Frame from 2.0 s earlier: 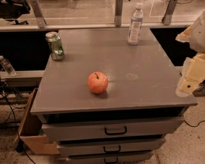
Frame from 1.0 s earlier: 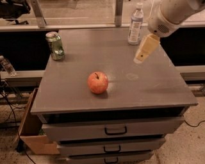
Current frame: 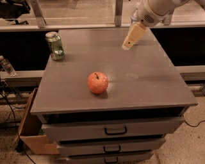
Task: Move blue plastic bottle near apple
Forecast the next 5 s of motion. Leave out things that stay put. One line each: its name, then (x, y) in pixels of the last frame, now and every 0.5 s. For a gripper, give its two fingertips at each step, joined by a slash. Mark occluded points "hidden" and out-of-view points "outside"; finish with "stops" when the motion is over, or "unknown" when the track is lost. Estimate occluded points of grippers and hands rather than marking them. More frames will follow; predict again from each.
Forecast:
robot gripper: (125, 48)/(137, 11) (126, 45)/(136, 14) (125, 42)/(135, 17) (126, 38)/(136, 18) (125, 35)/(134, 18) (122, 33)/(130, 19) (122, 31)/(129, 21) (125, 29)/(129, 22) (126, 30)/(129, 24) (126, 32)/(129, 25) (126, 33)/(129, 26)

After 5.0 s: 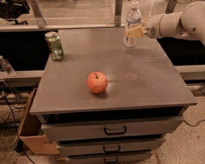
clear plastic bottle with blue label: (132, 26) (132, 34) (128, 43) (123, 52) (119, 56) (117, 58) (117, 61) stops
robot gripper: (126, 33)/(129, 26) (126, 42)/(129, 33) (123, 51)/(126, 42) (118, 60)/(122, 50) (115, 64)/(118, 54) (112, 67)/(115, 57) (112, 70)/(116, 59) (113, 74)/(118, 59) (114, 82)/(122, 53) (121, 76)/(132, 47) (128, 70)/(142, 42)

